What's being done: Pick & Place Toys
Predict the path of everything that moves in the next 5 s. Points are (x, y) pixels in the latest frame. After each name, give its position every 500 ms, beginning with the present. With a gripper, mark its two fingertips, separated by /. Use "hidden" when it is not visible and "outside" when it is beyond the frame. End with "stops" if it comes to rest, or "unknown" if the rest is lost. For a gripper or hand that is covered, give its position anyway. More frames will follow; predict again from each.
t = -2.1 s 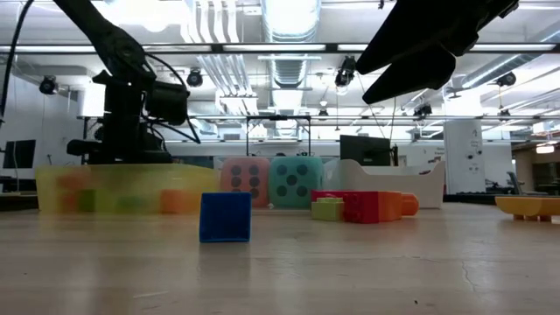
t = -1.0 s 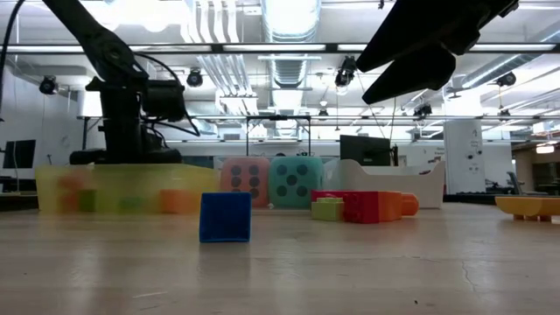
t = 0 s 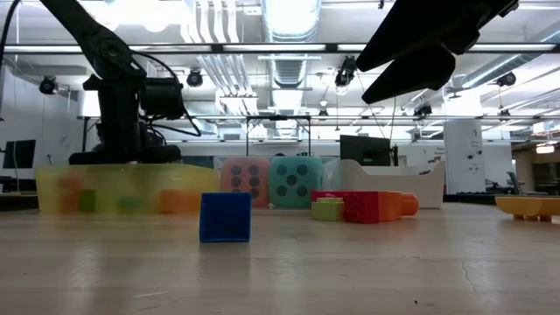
yellow curved block: (533, 207) (533, 207) (533, 207) (533, 207) (533, 207) (533, 207) (533, 207) (533, 207) (523, 208) (507, 196) (422, 104)
robot's left gripper: (115, 206)/(148, 205) (117, 195)/(147, 195) (128, 164)/(151, 169) (156, 131)/(173, 130) (176, 113)/(187, 110) (184, 86)/(189, 73) (184, 79)/(186, 66) (185, 78)/(187, 66) (185, 79)/(187, 66) (187, 76)/(191, 61) (231, 5)/outside
robot's right gripper: (358, 69)/(364, 100) (358, 69)/(364, 100) (359, 70)/(365, 101) (399, 134)/(425, 146) (468, 154)/(510, 155) (511, 179)/outside (500, 197)/(553, 188) (498, 218)/(550, 213) (504, 218)/(531, 217) (501, 209)/(516, 209) (408, 108)/(413, 114)

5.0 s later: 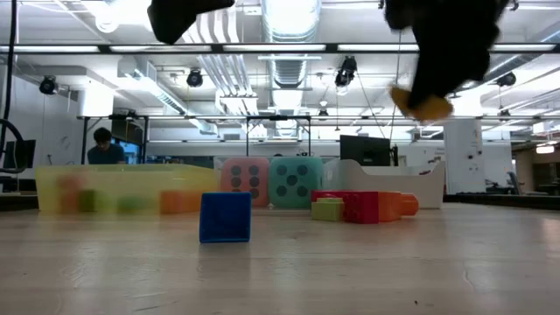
yellow curved block: (422, 104) (338, 40) (292, 12) (266, 2) (259, 3) (252, 1) (241, 7) (213, 43) (184, 97) (165, 127) (146, 138)
robot's left gripper: (231, 5)/outside (232, 0)/outside (242, 35)/outside (249, 33)/outside (258, 21)/outside (260, 16)/outside (257, 21)/(260, 5) (229, 41)/(233, 28) (178, 122)/(185, 117) (163, 136)/(169, 134) (147, 148)/(154, 146)
robot's right gripper: (408, 108)/(413, 114) (324, 36)/(327, 38) (263, 2)/(266, 3) outside/(258, 1) (246, 0)/(251, 2) outside outside/(254, 2) outside (331, 46)/(355, 41) (371, 127)/(396, 125) (363, 120)/(378, 116)

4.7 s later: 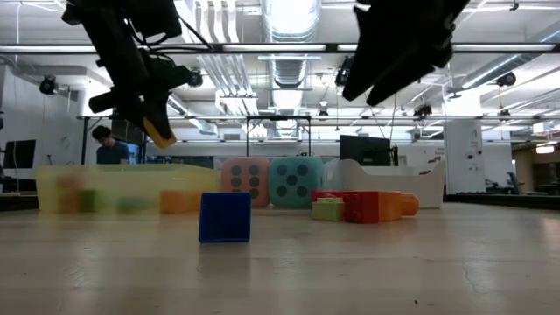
yellow curved block: (158, 132) (138, 141) (121, 155) (110, 167) (114, 169) (113, 175) (106, 187) (104, 191) stops
robot's left gripper: (159, 139)/(166, 138) (129, 153)/(137, 152) (109, 164)/(116, 166) (105, 168)/(113, 171) (111, 170)/(120, 173) (110, 176)/(120, 179) (100, 195)/(109, 199) (102, 195)/(110, 199) (100, 191)/(118, 202) (112, 180)/(132, 190) (116, 163)/(137, 168)
robot's right gripper: (349, 98)/(370, 104) (361, 135)/(376, 129) (355, 114)/(368, 114) (351, 115)/(365, 114) (348, 118)/(362, 115) stops

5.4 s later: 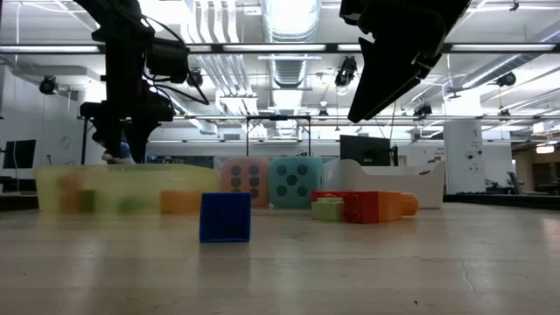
orange block: (392, 206) (392, 206) (392, 206) (392, 206) (394, 206) (398, 206) (402, 206) (405, 206) (414, 207) stops
robot's left gripper: (116, 157)/(136, 161) (139, 142)/(156, 138) (178, 95)/(193, 80) (180, 95)/(193, 82) (179, 96)/(192, 83) (179, 96)/(192, 83) (179, 96)/(191, 83) (179, 96)/(191, 83) (175, 100)/(187, 88) stops
robot's right gripper: (352, 120)/(364, 119) (357, 124)/(378, 130) (382, 165)/(422, 167) (356, 184)/(401, 187) (364, 200)/(406, 198) (372, 200)/(403, 200) (374, 201)/(397, 201) (373, 205)/(413, 205) (392, 200)/(438, 194) (397, 205)/(447, 198) (397, 219)/(445, 214)

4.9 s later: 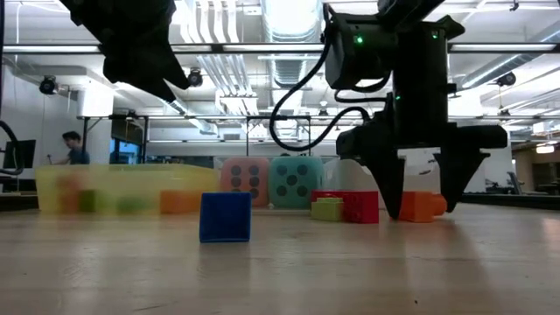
orange block: (418, 207) (419, 206) (361, 115) (313, 34) (290, 17) (279, 8) (280, 6) (251, 39) (215, 81) (184, 115) (156, 144)
robot's left gripper: (176, 100)/(187, 88) (176, 100)/(187, 88) (192, 86)/(205, 65) (233, 33)/outside (264, 21)/outside (273, 41)/outside (280, 22)/outside (279, 24)/(284, 2) (240, 66)/(246, 51) (156, 137)/(166, 134) (131, 157)/(141, 159)
robot's right gripper: (395, 218)/(445, 213) (398, 216)/(434, 213) (340, 133)/(362, 140) (286, 13)/(295, 18) (271, 14)/(283, 16) (260, 2)/(272, 6) (259, 2)/(271, 5) outside/(272, 5) (269, 10)/(299, 21) (308, 43)/(344, 59) (342, 108)/(377, 111)

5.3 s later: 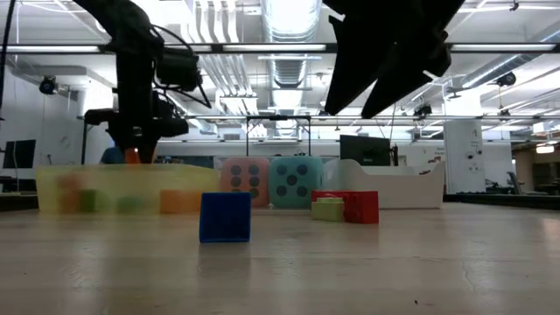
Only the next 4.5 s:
orange block: (140, 161) (144, 179) (140, 186) (136, 190) stops
robot's left gripper: (133, 164)/(143, 167) (136, 184)/(146, 187) (124, 184)/(136, 190) (121, 185)/(133, 191) (120, 185)/(137, 193) (117, 185)/(142, 195) (106, 180)/(127, 193) (107, 144)/(127, 151) (152, 106)/(158, 86) (166, 92)/(173, 63)
robot's right gripper: (330, 112)/(363, 117) (335, 111)/(364, 116) (337, 112)/(365, 117) (337, 112)/(365, 117) (338, 113)/(365, 118) (340, 114)/(366, 119) (340, 115)/(366, 119) (347, 118)/(380, 132) (477, 118)/(443, 146) outside/(462, 164)

